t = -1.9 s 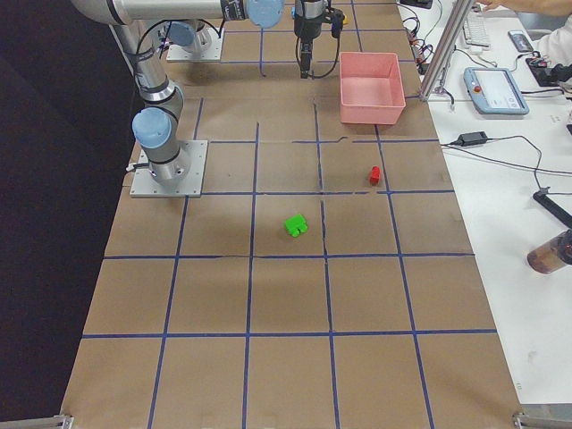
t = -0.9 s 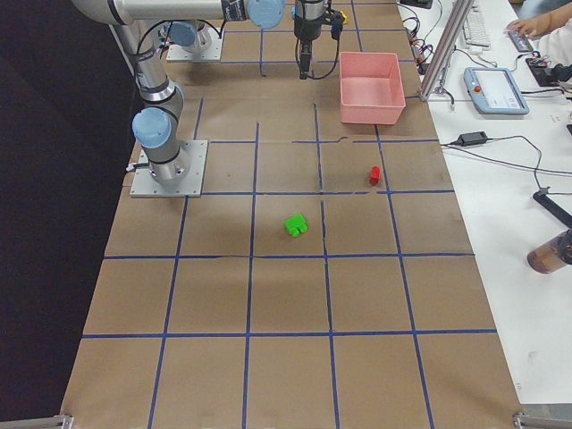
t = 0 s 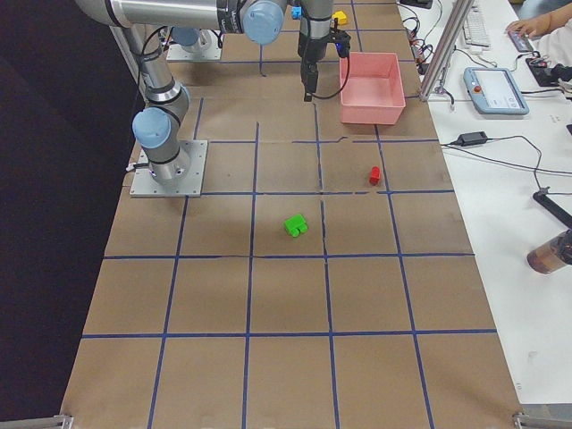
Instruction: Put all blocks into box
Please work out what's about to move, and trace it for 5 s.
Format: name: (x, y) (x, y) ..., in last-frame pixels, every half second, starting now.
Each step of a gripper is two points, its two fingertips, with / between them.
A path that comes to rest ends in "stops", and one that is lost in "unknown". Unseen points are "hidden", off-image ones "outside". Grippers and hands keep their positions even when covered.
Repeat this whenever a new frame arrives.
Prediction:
green block: (296, 225) (296, 225) (296, 225) (296, 225) (296, 225) (296, 225) (296, 225) (296, 225) (296, 225) (301, 222) (328, 195)
blue block: (300, 13) hidden hidden hidden (300, 13) (300, 13) (304, 8) (317, 4) (344, 24) (364, 47) (362, 67)
robot's left gripper: outside outside outside outside/(302, 3) (308, 6)/(303, 14) (308, 10)/(303, 18) (308, 11)/(304, 16) (323, 5)/(317, 10) (350, 18)/(341, 23) (370, 47)/(359, 51) (374, 56)/(358, 63)
robot's right gripper: (305, 84)/(307, 101) (304, 116)/(311, 137) (305, 139)/(315, 161) (297, 161)/(311, 185) (284, 186)/(301, 210) (287, 205)/(302, 227) (291, 213)/(304, 234) (292, 214)/(304, 235) (295, 215)/(305, 233) (301, 216)/(310, 230) (329, 198)/(339, 211)

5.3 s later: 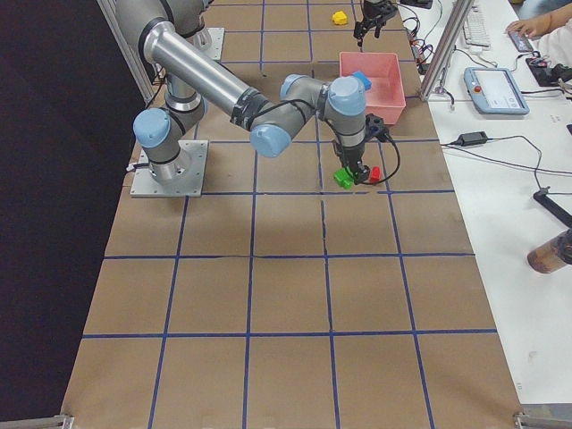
green block: (345, 177) (361, 129) (366, 101) (369, 85) (369, 103) (369, 103) hidden hidden hidden hidden hidden
yellow block: (340, 18) (340, 18) hidden hidden (340, 18) hidden hidden (340, 18) (346, 16) (351, 14) (356, 14)
robot's left gripper: (376, 39)/(360, 46) (363, 10)/(350, 17) (355, 3)/(340, 7) (348, 6)/(333, 10) (347, 13)/(332, 18) (346, 15)/(331, 19) (345, 16)/(333, 20) (344, 16)/(335, 19) (344, 14)/(338, 16) (352, 8)/(346, 10) (360, 10)/(354, 13)
robot's right gripper: (346, 170)/(357, 184) (367, 114)/(375, 128) (373, 71)/(378, 83) (373, 79)/(376, 90) (374, 80)/(379, 97) (370, 70)/(375, 86) (365, 77)/(369, 94) (365, 114)/(373, 134) (369, 138)/(385, 154) (370, 153)/(392, 164) (367, 164)/(389, 173)

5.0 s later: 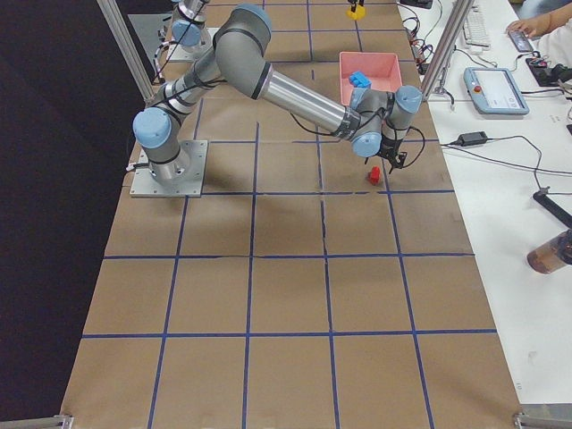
red block: (374, 175) (377, 173) (380, 170) (381, 160) (375, 130) (369, 99) (363, 86) (356, 91) stops
yellow block: (356, 13) (353, 38) (351, 64) (349, 83) stops
robot's left gripper: (360, 10)/(354, 12) (365, 31)/(359, 35) (367, 57)/(361, 62) (369, 46)/(357, 57) (364, 27)/(354, 37) (359, 17)/(350, 28) outside/(344, 12) outside outside outside outside
robot's right gripper: (367, 163)/(389, 172) (365, 170)/(385, 179) (372, 174)/(380, 177) (382, 164)/(391, 167) (385, 135)/(393, 141) (374, 95)/(378, 102) (364, 80)/(366, 87) (365, 82)/(366, 94) (366, 77)/(367, 95) (359, 79)/(359, 97) (324, 76)/(324, 94)

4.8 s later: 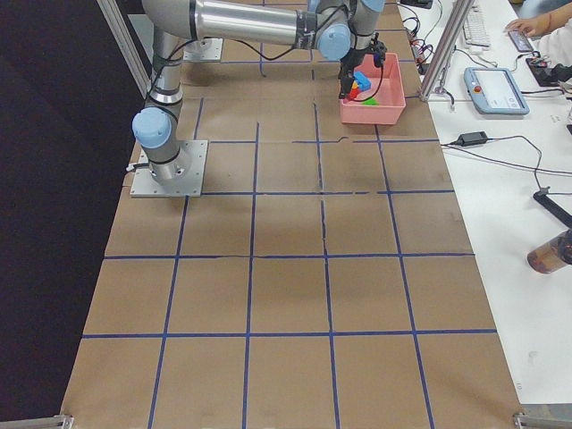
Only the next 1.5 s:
robot's right gripper: (340, 80)/(341, 98) (306, 67)/(305, 84) (304, 62)/(303, 79) (305, 61)/(303, 78)

